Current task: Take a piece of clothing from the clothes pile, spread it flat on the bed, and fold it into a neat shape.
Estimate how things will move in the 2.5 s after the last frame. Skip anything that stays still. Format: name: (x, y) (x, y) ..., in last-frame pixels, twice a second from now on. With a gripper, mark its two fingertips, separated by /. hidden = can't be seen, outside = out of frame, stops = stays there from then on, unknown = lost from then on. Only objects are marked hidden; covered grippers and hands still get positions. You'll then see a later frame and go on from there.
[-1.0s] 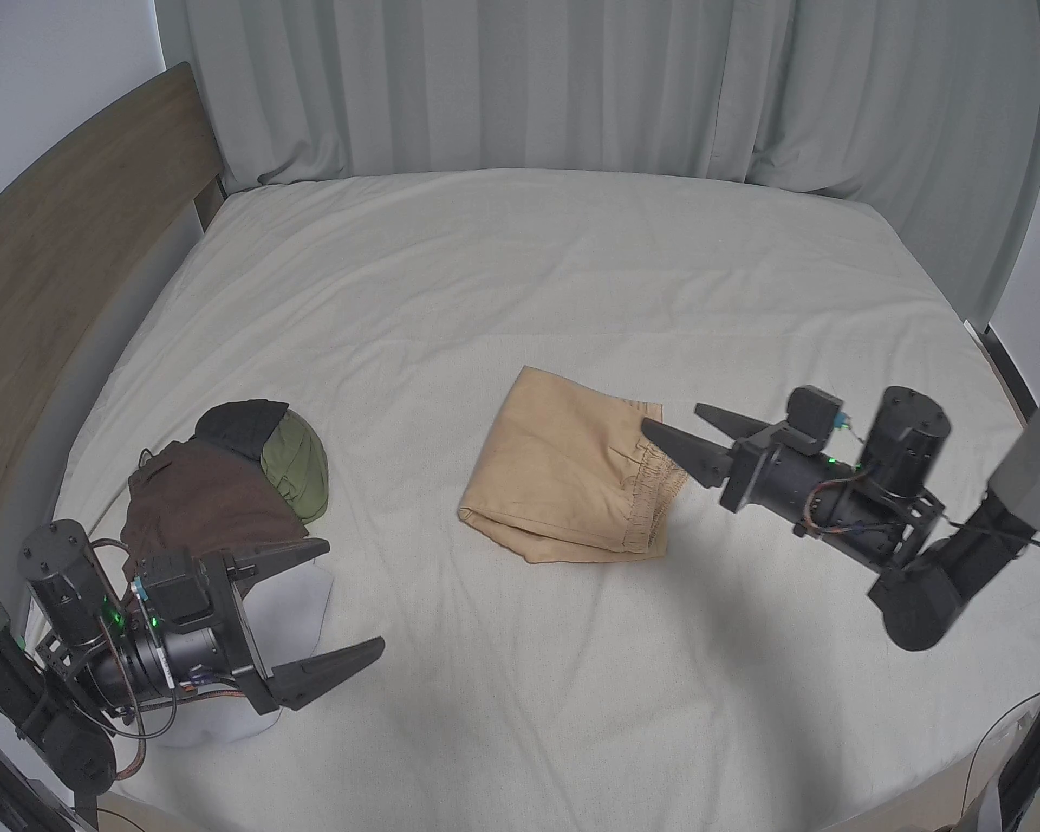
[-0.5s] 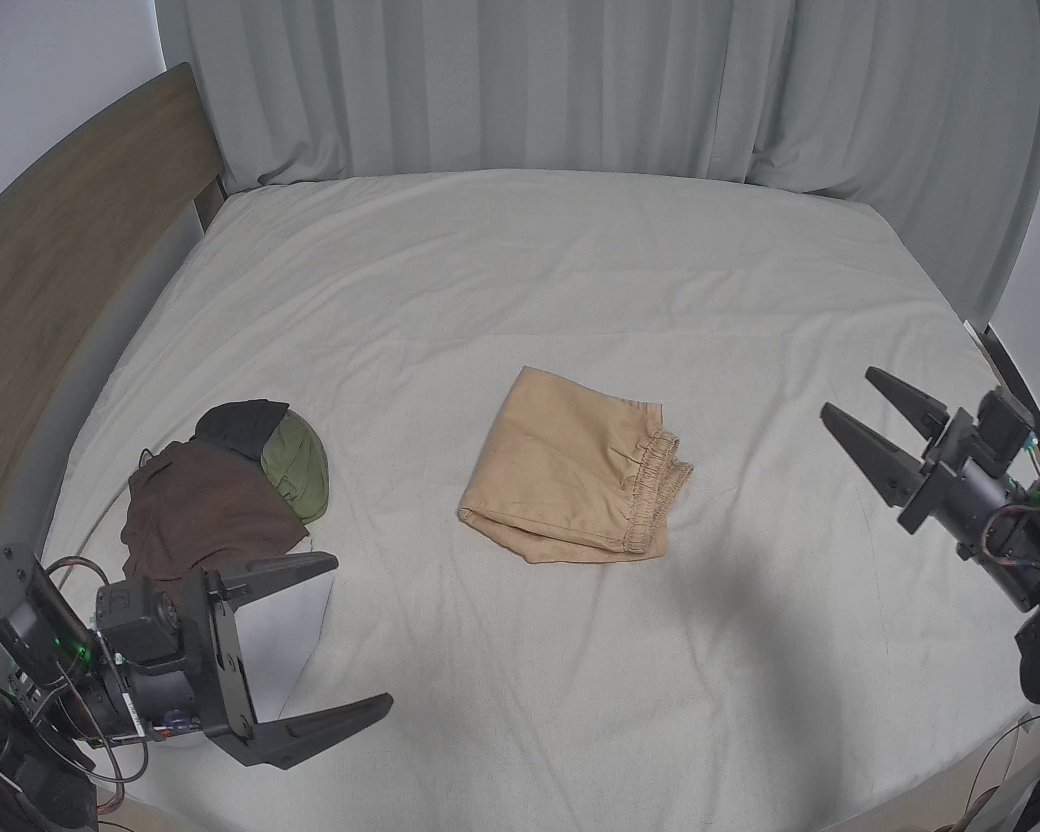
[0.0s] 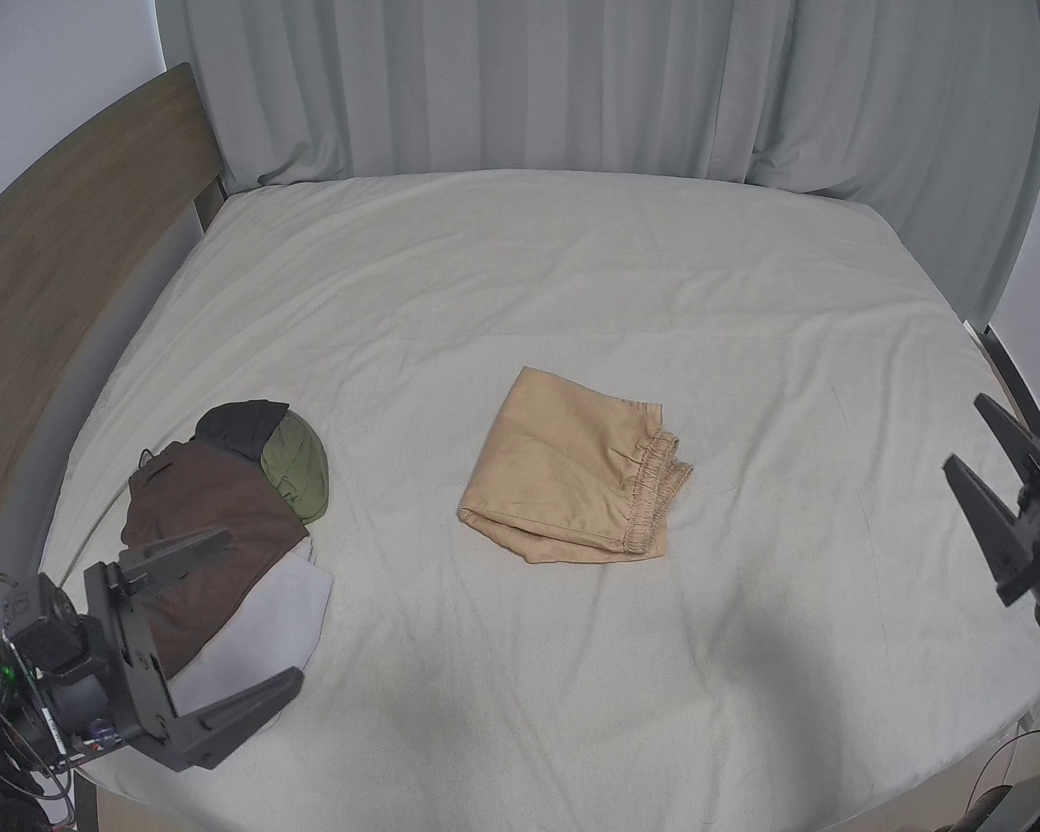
robot's left gripper: (224, 537)/(289, 673) (115, 620)/(186, 738) (84, 696)/(166, 787) (50, 701)/(125, 742) stops
robot's right gripper: (960, 460)/(987, 399) outside (978, 697)/(1029, 641) (989, 686)/(1039, 655) (983, 693)/(1036, 657) (982, 694)/(1036, 657)

